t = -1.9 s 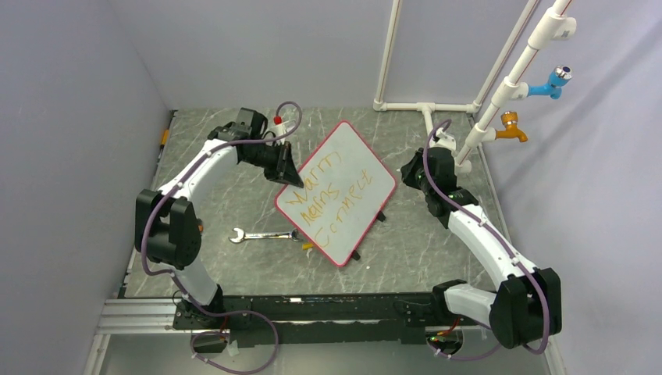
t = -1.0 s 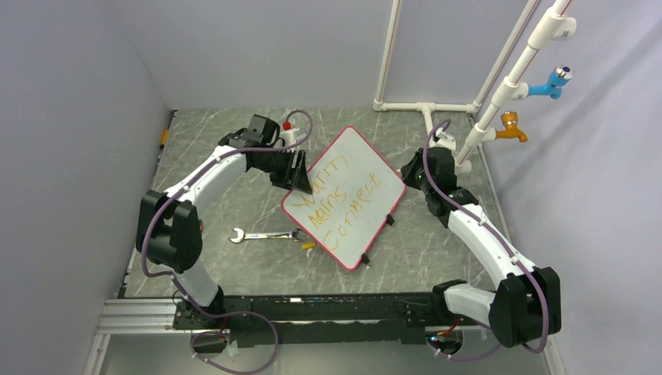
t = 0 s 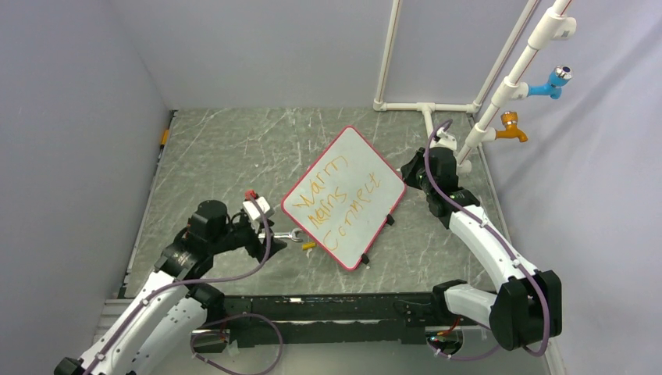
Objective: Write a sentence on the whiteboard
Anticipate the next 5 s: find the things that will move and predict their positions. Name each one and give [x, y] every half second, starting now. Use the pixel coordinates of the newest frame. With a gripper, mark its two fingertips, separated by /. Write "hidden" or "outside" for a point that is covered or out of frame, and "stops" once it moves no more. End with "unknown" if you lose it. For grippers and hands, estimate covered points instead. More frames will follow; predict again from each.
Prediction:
white marker pen: [410, 171] [410, 171] [410, 171] [410, 171] [410, 171] [410, 171] [410, 171] [398, 171] [364, 171] [345, 180] [337, 185]
yellow marker cap: [308, 246] [311, 244] [314, 247] hidden hidden hidden [311, 242] [307, 239] [305, 219] [311, 205] [305, 199]
robot's left gripper: [275, 224]/[287, 243] [299, 243]/[306, 262] [309, 240]/[318, 257] [316, 235]/[325, 251] [304, 234]/[314, 248] [304, 243]/[312, 253] [309, 245]/[309, 245] [305, 244]/[305, 244] [298, 225]/[298, 225] [300, 204]/[300, 204] [301, 198]/[301, 198]
robot's right gripper: [404, 168]/[407, 169] [404, 168]/[407, 169] [405, 167]/[408, 168] [405, 167]/[408, 168] [405, 167]/[408, 168] [405, 167]/[408, 168] [405, 167]/[408, 168] [395, 169]/[397, 170] [359, 171]/[361, 171] [344, 178]/[345, 177] [336, 184]/[336, 183]

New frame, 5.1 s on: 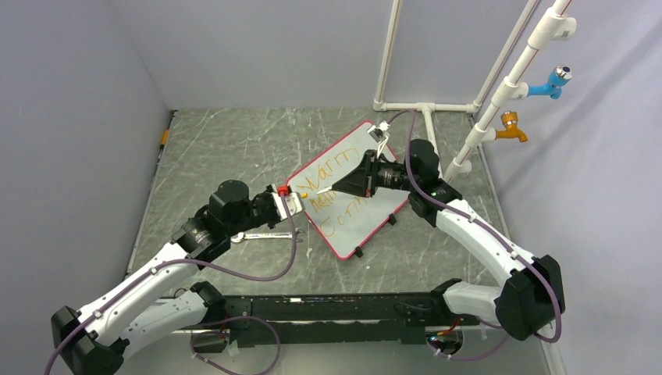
white marker pen: [335, 186] [328, 189] [324, 188] [321, 189] [319, 190] [312, 189] [303, 188] [297, 187] [294, 189] [293, 189] [299, 188]
yellow marker cap: [303, 197] [303, 196] [303, 196] [303, 196] [302, 198] hidden hidden hidden hidden hidden [284, 195]
robot's left gripper: [301, 198]/[301, 198] [300, 198]/[300, 198] [300, 198]/[300, 198] [300, 199]/[300, 199] [300, 200]/[300, 200] [293, 198]/[293, 198] [284, 198]/[284, 198] [280, 202]/[280, 202] [275, 205]/[275, 205] [279, 200]/[285, 210] [289, 193]/[295, 207]
robot's right gripper: [333, 186]/[334, 185] [327, 188]/[328, 187] [323, 186]/[324, 186] [319, 188]/[320, 187] [311, 192]/[312, 192] [301, 189]/[302, 189] [289, 188]/[291, 188] [284, 192]/[286, 192] [277, 195]/[279, 196] [278, 200]/[280, 199] [289, 190]/[291, 190]

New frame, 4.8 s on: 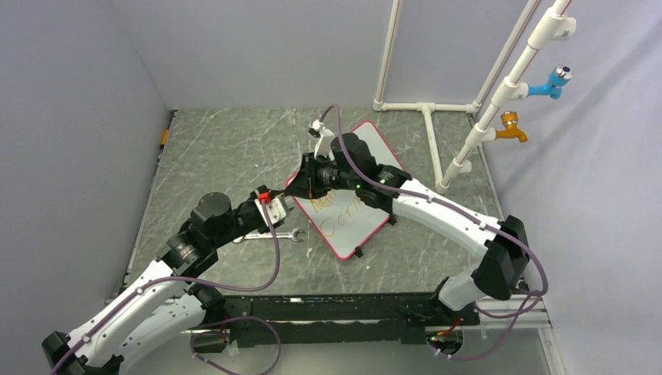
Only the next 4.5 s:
white marker pen: [296, 187] [305, 190] [306, 191] [293, 181] [264, 174] hidden hidden [262, 215] stops
yellow marker cap: [281, 195] [290, 197] [291, 198] [286, 191] hidden hidden hidden [264, 235] stops
robot's left gripper: [286, 193]/[294, 207] [288, 192]/[294, 206] [293, 200]/[293, 200] [282, 193]/[282, 193] [257, 206]/[257, 206] [253, 228]/[253, 228] [257, 233]/[259, 233] [246, 233]/[268, 230] [232, 202]/[263, 200] [203, 164]/[239, 166]
robot's right gripper: [286, 191]/[288, 191] [296, 191]/[298, 190] [296, 194]/[297, 192] [302, 192]/[326, 179] [327, 175]/[356, 164] [329, 182]/[359, 171] [331, 184]/[361, 173] [331, 184]/[361, 173] [332, 187]/[362, 175] [345, 186]/[375, 176]

